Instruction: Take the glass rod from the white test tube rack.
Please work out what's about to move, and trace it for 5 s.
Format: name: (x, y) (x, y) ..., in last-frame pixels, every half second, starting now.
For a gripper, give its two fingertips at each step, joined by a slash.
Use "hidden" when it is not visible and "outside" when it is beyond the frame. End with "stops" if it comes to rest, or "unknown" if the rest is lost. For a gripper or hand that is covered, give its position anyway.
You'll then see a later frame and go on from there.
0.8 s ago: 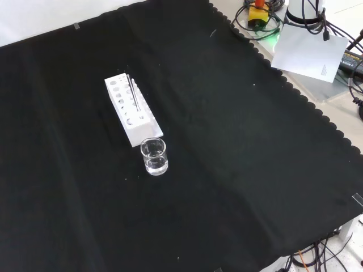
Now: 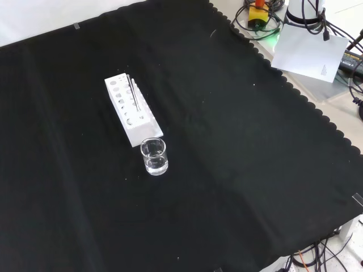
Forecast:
white robot gripper: outside outside outside (115, 5)/(164, 18) (112, 23)/(160, 37) (105, 48)/(152, 58) (103, 57)/(147, 65) (101, 66)/(143, 72) (101, 75)/(139, 77) (106, 77)/(135, 78) (118, 82)/(141, 82)

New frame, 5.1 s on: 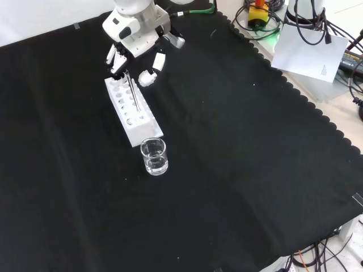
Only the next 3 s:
thin glass rod: (136, 103) (136, 103) (137, 103) (135, 101) (135, 89) (136, 71) (140, 63)
white robot gripper: (120, 83)/(142, 83) (123, 86)/(140, 85) (129, 89)/(137, 86) (127, 87)/(134, 83) (126, 72)/(135, 69) (131, 48)/(140, 46) (135, 40)/(144, 37)

